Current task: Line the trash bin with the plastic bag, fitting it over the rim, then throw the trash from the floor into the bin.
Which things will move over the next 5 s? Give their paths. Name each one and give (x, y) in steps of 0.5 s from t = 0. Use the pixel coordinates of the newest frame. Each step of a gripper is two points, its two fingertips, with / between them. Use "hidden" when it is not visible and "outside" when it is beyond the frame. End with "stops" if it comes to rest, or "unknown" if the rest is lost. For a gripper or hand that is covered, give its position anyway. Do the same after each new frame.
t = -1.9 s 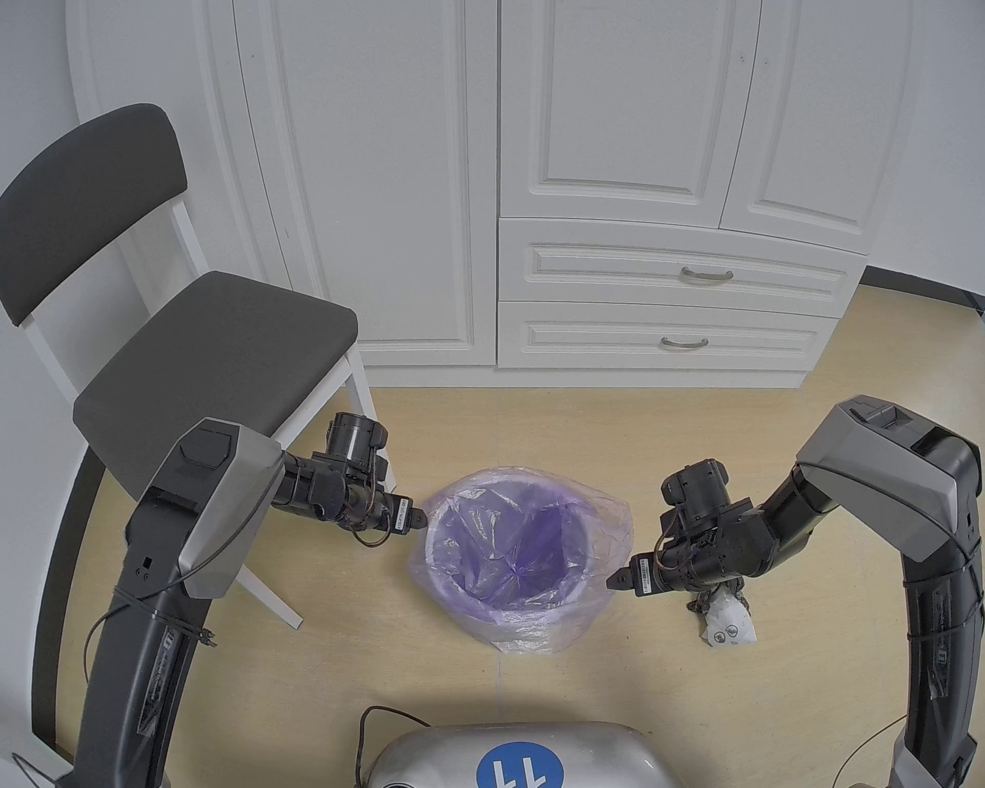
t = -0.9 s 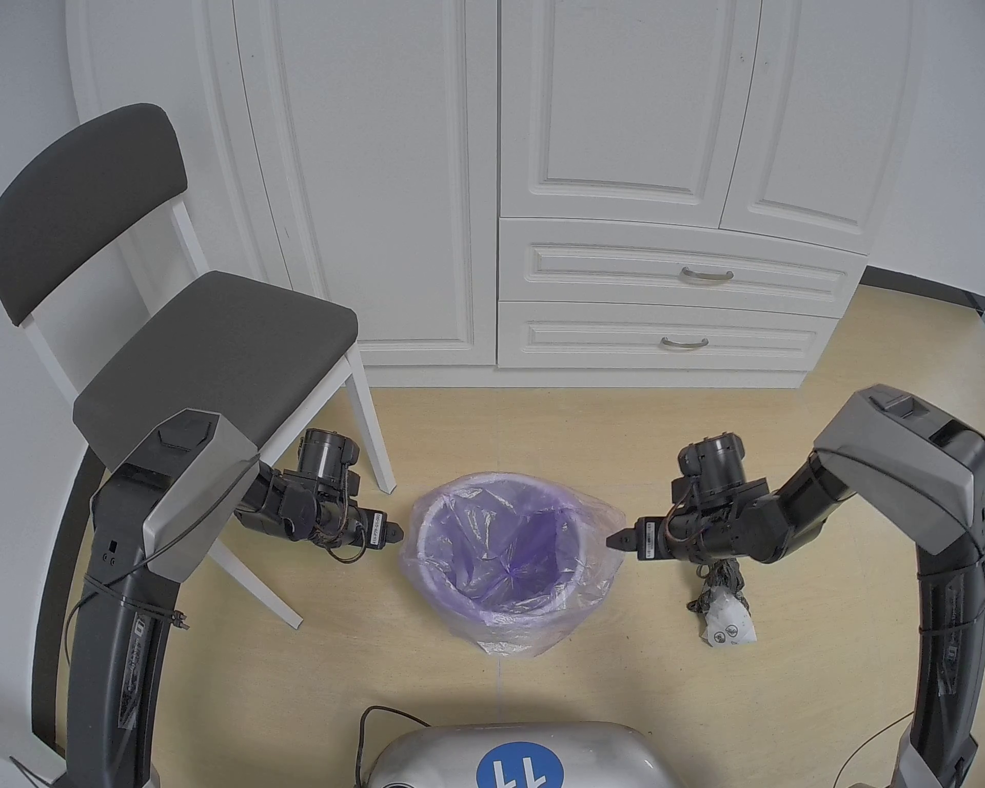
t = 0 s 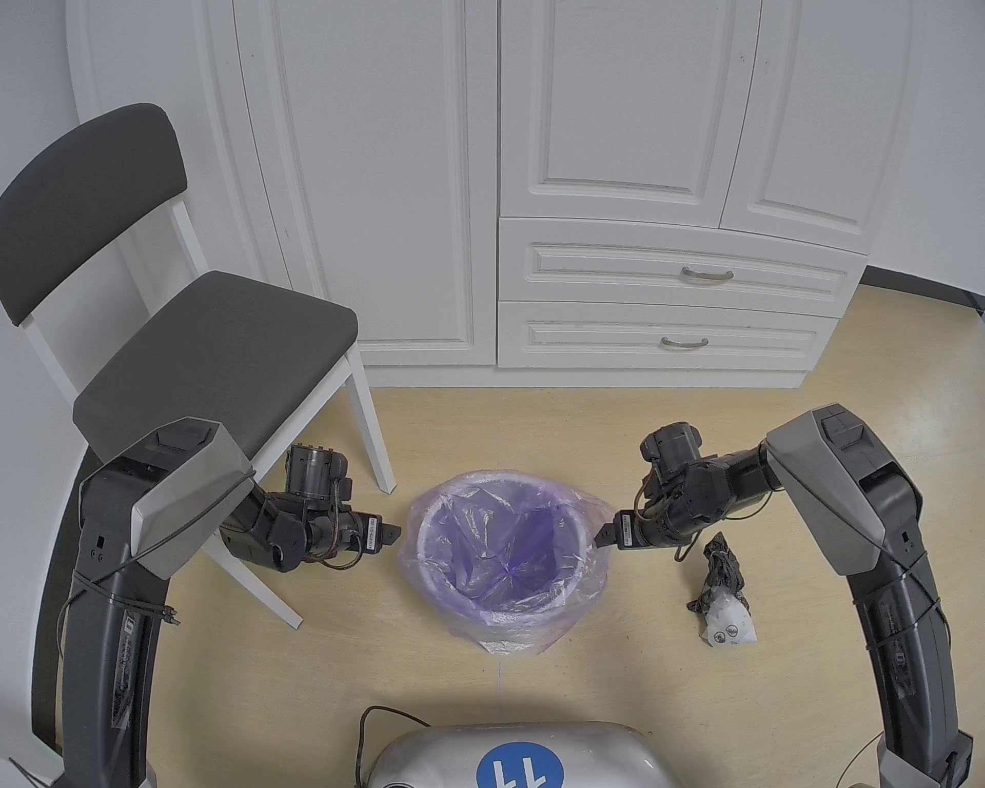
robot's left gripper: (339, 520)/(397, 529) (339, 521)/(399, 532) (356, 521)/(418, 536) (371, 532)/(428, 558) (378, 534)/(429, 562) (359, 553)/(410, 581) (349, 554)/(400, 579) (352, 537)/(401, 559) (364, 536)/(411, 557) (371, 541)/(418, 561) (376, 535)/(423, 555)
robot's right gripper: (598, 546)/(654, 543) (583, 603)/(642, 593) (567, 635)/(630, 618) (570, 645)/(633, 625) (581, 619)/(644, 600) (587, 604)/(650, 586) (592, 597)/(655, 580) (607, 568)/(668, 559) (595, 538)/(650, 543) (598, 567)/(654, 573) (585, 549)/(640, 558)

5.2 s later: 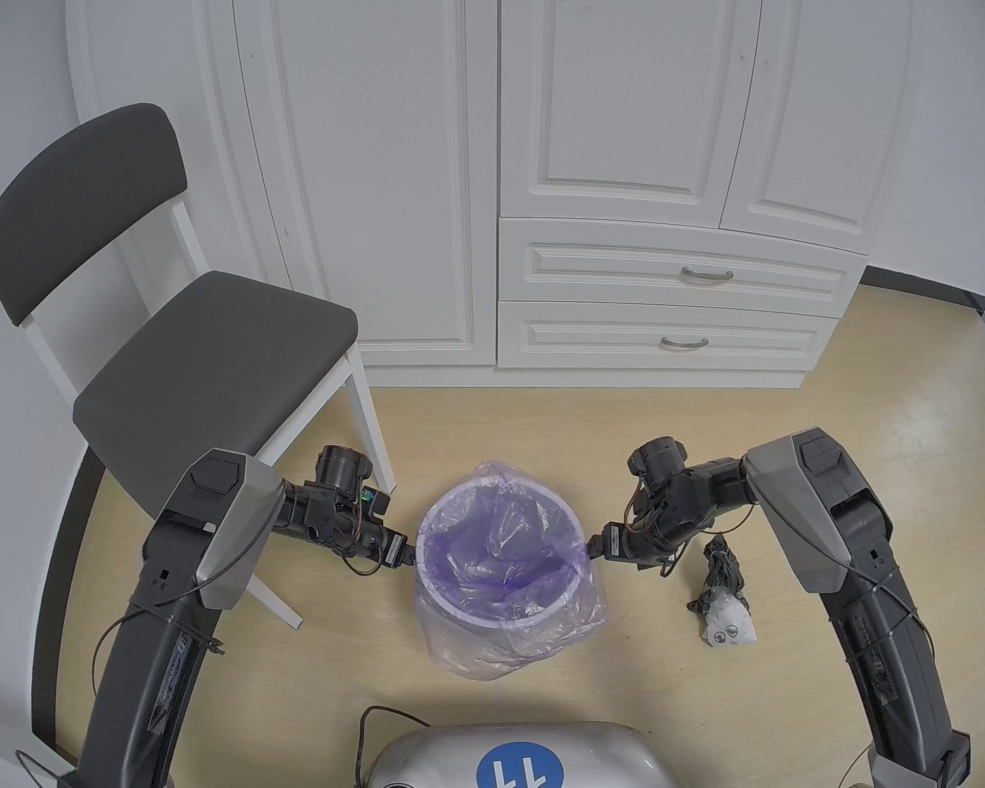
robot's left gripper: (378, 537)/(426, 557) (379, 541)/(429, 560) (342, 534)/(397, 558) (335, 524)/(393, 551) (332, 511)/(394, 539) (348, 480)/(415, 510) (337, 456)/(418, 480) (325, 444)/(412, 460) (307, 440)/(395, 462) (279, 441)/(368, 466) (253, 452)/(342, 477)
robot's right gripper: (583, 561)/(638, 567) (583, 552)/(637, 565) (588, 541)/(642, 553) (609, 556)/(663, 560) (595, 573)/(650, 568) (594, 541)/(649, 543) (620, 543)/(673, 551) (709, 483)/(765, 468) (803, 429)/(864, 393) (801, 460)/(859, 443) (781, 463)/(841, 465)

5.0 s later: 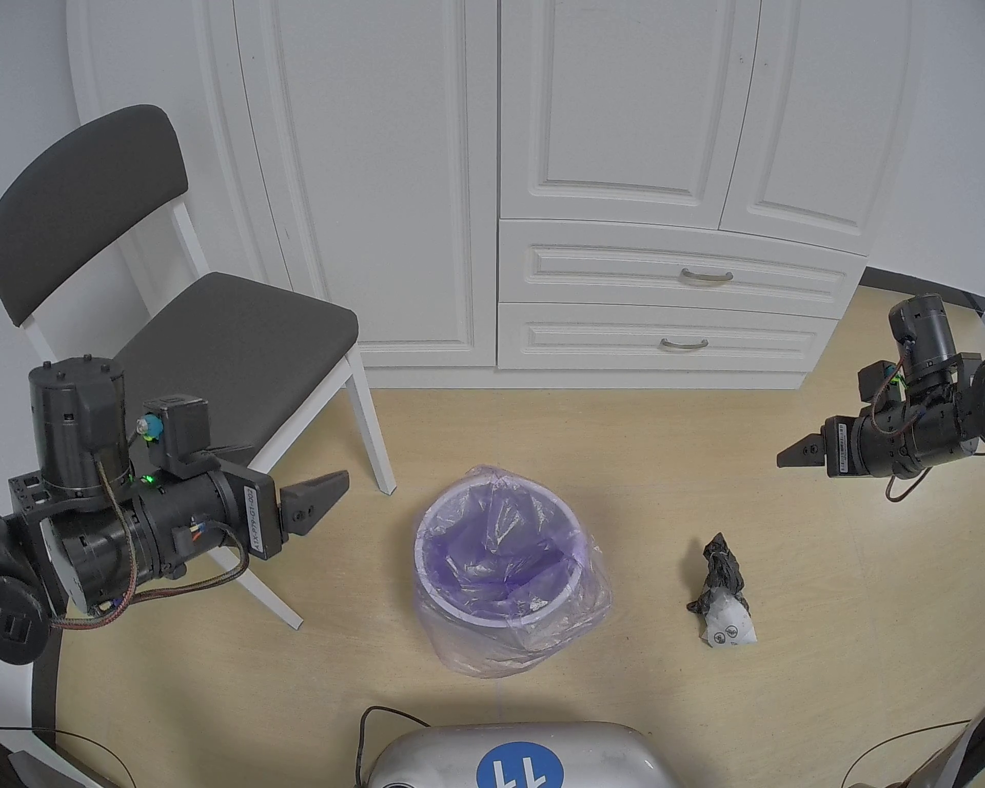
robot's left gripper: (253, 452)/(342, 477) (292, 500)/(373, 525) (273, 522)/(352, 543) (212, 521)/(293, 537) (192, 520)/(274, 537) (209, 510)/(290, 530) (302, 496)/(381, 515) (304, 536)/(375, 553) (339, 546)/(398, 566) (362, 538)/(414, 557) (373, 540)/(420, 560)
robot's right gripper: (781, 463)/(841, 465) (789, 468)/(851, 461) (828, 473)/(888, 488) (894, 484)/(939, 511) (948, 496)/(980, 534) (941, 462)/(974, 501) (869, 439)/(919, 458) (763, 460)/(818, 472) (672, 476)/(727, 492) (628, 496)/(679, 518) (612, 512)/(662, 530)

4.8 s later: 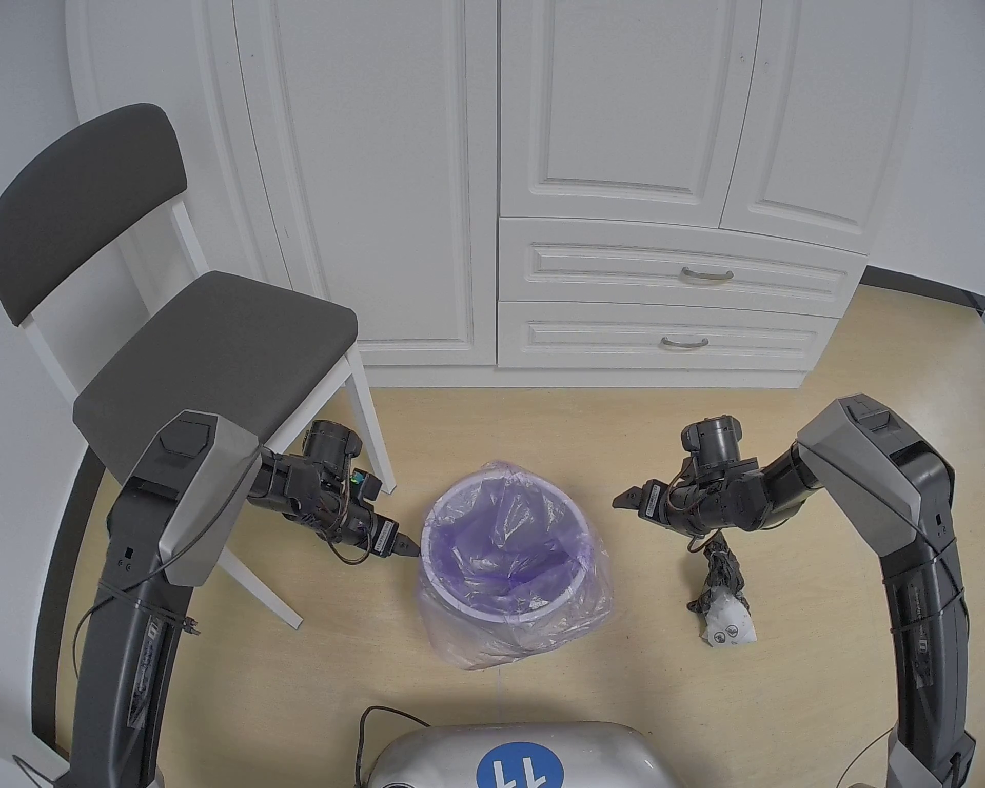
robot's left gripper: (370, 530)/(419, 551) (377, 541)/(424, 559) (367, 529)/(416, 546) (365, 524)/(414, 541) (357, 529)/(407, 549) (351, 526)/(402, 546) (353, 519)/(404, 540) (354, 516)/(405, 537) (353, 519)/(405, 538) (353, 518)/(405, 536) (360, 512)/(413, 529)
robot's right gripper: (617, 506)/(667, 525) (603, 522)/(654, 537) (592, 551)/(644, 557) (587, 560)/(638, 563) (616, 568)/(667, 564) (596, 623)/(640, 595) (584, 581)/(634, 561) (598, 549)/(648, 535) (587, 554)/(637, 542) (579, 564)/(627, 554) (622, 557)/(661, 547)

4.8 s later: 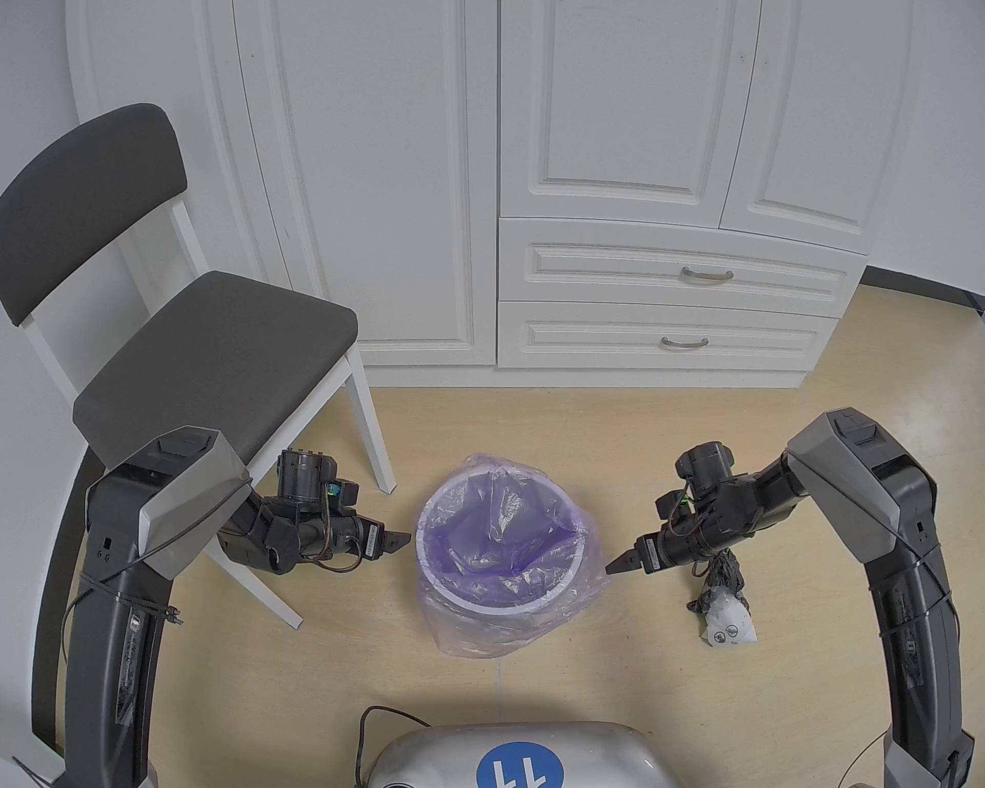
robot's left gripper: (356, 517)/(408, 535) (365, 507)/(418, 523) (365, 509)/(417, 525) (363, 507)/(416, 522) (366, 507)/(418, 521) (338, 530)/(373, 566) (358, 540)/(391, 580) (378, 532)/(408, 575) (399, 535)/(427, 578) (429, 551)/(443, 575) (425, 563)/(426, 565)
robot's right gripper: (608, 572)/(654, 561) (631, 532)/(633, 532) (596, 573)/(635, 557) (565, 579)/(611, 557) (591, 561)/(640, 549) (606, 539)/(655, 537) stops

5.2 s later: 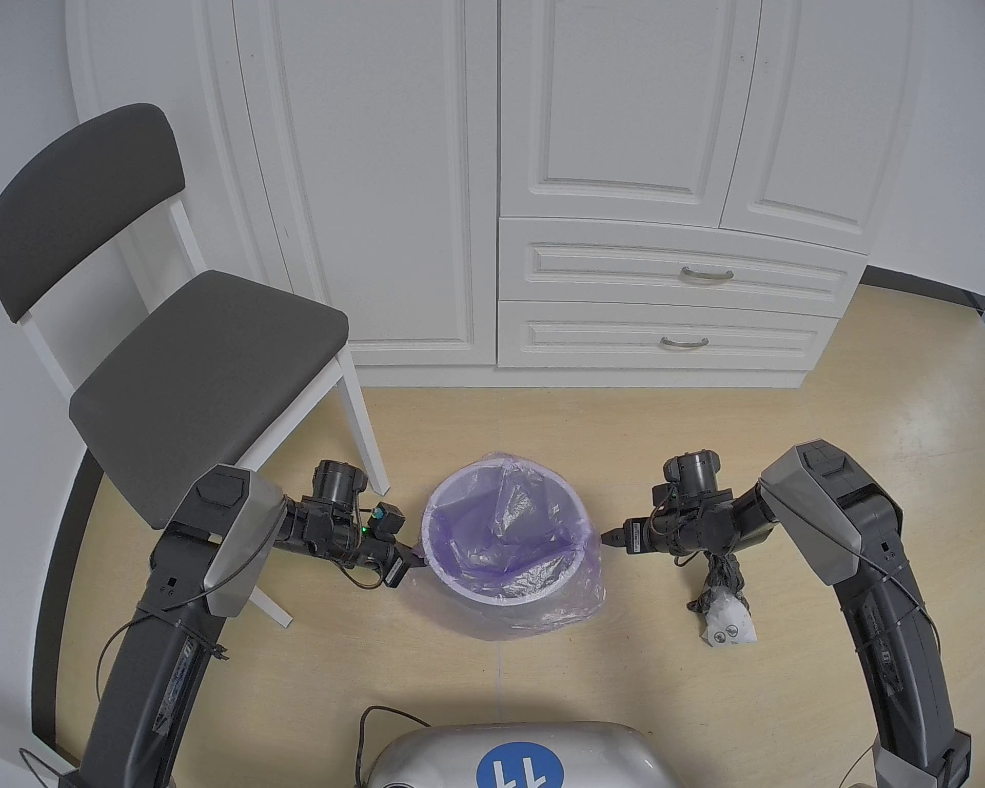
robot's left gripper: (426, 557)/(428, 559) (427, 539)/(451, 569) (397, 526)/(427, 562) (369, 494)/(402, 534) (372, 469)/(414, 507) (393, 460)/(443, 497) (383, 416)/(452, 433) (308, 424)/(388, 438) (233, 375)/(315, 380) (231, 451)/(312, 465) (210, 429)/(291, 439)
robot's right gripper: (603, 539)/(652, 535) (605, 539)/(654, 534) (613, 543)/(663, 537) (601, 559)/(654, 549) (595, 562)/(647, 553) (644, 548)/(693, 537) (687, 492)/(738, 476) (712, 475)/(776, 450) (725, 479)/(791, 457) (723, 485)/(786, 484) (726, 516)/(777, 528)

